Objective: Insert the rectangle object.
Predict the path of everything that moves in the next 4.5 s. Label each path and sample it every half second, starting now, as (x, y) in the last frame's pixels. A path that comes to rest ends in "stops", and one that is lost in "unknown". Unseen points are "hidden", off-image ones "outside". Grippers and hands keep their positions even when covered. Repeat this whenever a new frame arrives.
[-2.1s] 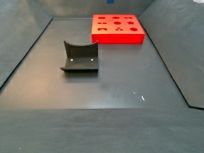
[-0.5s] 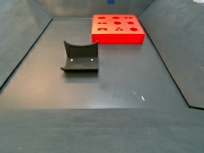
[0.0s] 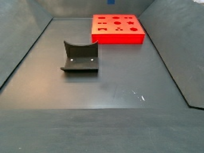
blue rectangular peg: (111, 2) (111, 2) (105, 1) (101, 3) (100, 7) (101, 8) (102, 9) (104, 9) (106, 10) (107, 10)
red block with shaped holes: (118, 29) (118, 29) (118, 29) (118, 29) (118, 29) (118, 29) (118, 29) (119, 29) (121, 29) (122, 29)

